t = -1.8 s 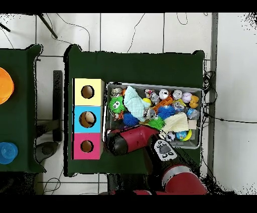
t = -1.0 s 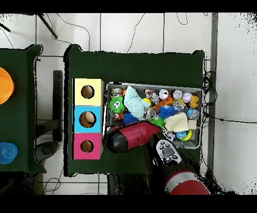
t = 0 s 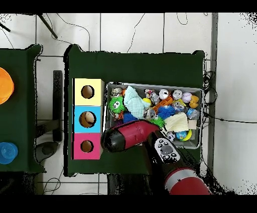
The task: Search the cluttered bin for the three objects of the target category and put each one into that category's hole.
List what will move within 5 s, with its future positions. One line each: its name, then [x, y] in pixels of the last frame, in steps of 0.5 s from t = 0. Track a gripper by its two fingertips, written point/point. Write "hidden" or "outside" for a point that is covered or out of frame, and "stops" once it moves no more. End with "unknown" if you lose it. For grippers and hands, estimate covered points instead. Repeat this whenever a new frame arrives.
gripper: [113, 132]/[120, 132] [110, 134]/[118, 134] [109, 133]/[117, 132] [110, 135]/[118, 134] [110, 137]/[118, 135] [107, 132]/[114, 131] [107, 132]/[114, 131] [107, 132]/[115, 131] [111, 132]/[118, 131] [113, 133]/[121, 132] [112, 135]/[120, 134]

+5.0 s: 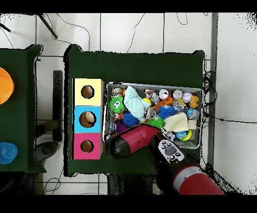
gripper: [112, 135]/[120, 134] [112, 135]/[119, 133] [111, 135]/[118, 133] [110, 135]/[117, 133] [110, 134]/[117, 133] [110, 134]/[118, 132] [111, 131]/[118, 129] [111, 128]/[118, 126] [111, 127]/[118, 125] [111, 127]/[118, 125] [114, 126]/[115, 126]

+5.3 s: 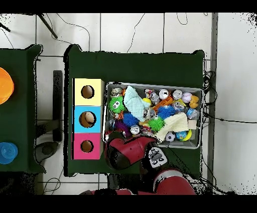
crushed clear plastic bottle: [112, 126] [113, 126] [117, 120] [120, 118] [120, 118] [117, 121] [111, 125] [102, 129] [99, 131] stops
gripper: [114, 126]/[115, 126] [114, 126]/[115, 126] [117, 119]/[118, 119] [123, 115]/[124, 115] [122, 118]/[123, 118] [123, 122]/[124, 122] [115, 128]/[116, 127] [103, 131]/[105, 131] [100, 135]/[102, 134] [99, 137]/[101, 137] [99, 137]/[100, 137]

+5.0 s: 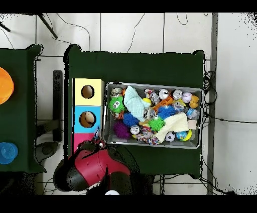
crushed clear plastic bottle: [97, 132] [97, 130] [92, 127] [86, 124] [85, 125] [88, 124] [89, 122] stops
gripper: [99, 137]/[100, 137] [98, 134]/[99, 134] [95, 132]/[97, 132] [89, 129]/[90, 129] [85, 128]/[86, 127] [90, 127]/[91, 127] [91, 125]/[92, 125] [90, 123]/[91, 123] stops

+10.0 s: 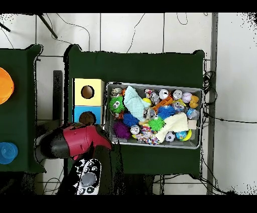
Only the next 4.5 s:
gripper: [85, 123]/[93, 123] [84, 133]/[92, 133] [105, 137]/[113, 137] [130, 139]/[138, 139] [150, 138]/[158, 139] [164, 139]/[173, 139] [159, 132]/[168, 131] [155, 123]/[163, 122] [156, 125]/[163, 121] [165, 131]/[166, 123]

